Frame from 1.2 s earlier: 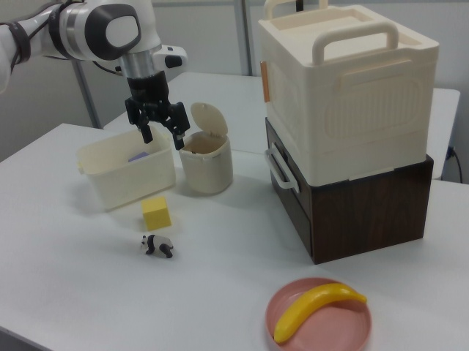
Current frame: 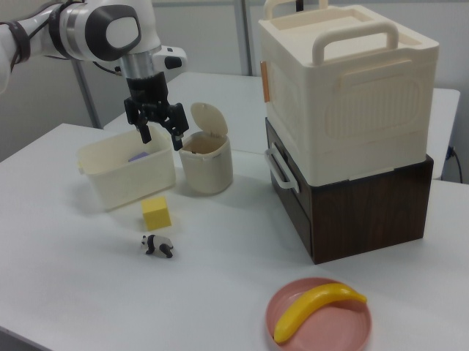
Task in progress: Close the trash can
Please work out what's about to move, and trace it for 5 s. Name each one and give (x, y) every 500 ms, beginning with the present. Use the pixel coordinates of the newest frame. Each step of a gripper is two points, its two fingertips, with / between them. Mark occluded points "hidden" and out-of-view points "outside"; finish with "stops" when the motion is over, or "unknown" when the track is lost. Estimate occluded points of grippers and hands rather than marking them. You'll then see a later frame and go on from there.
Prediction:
cream trash can lid: (210, 120) (210, 120) (210, 120) (210, 120) (210, 120) (210, 120) (207, 128) (205, 136) (204, 141) stops
gripper: (181, 148)/(152, 143) (179, 150)/(154, 145) (169, 138)/(169, 138) (195, 108)/(195, 108) (207, 90)/(207, 90) (210, 94)/(210, 94) (212, 102)/(212, 102) (208, 127)/(208, 127) (204, 143)/(203, 143) (202, 140)/(200, 139) (192, 136)/(172, 131)

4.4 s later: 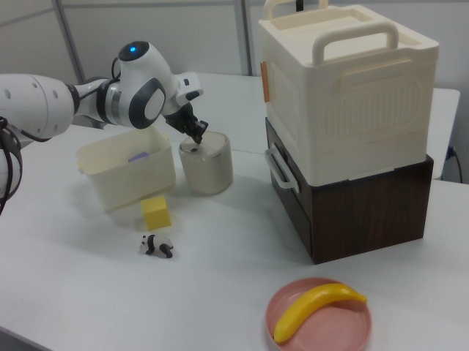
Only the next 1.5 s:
gripper: (202, 141)/(201, 141) (196, 135)/(180, 131) (176, 145)/(148, 138) (169, 146)/(141, 141)

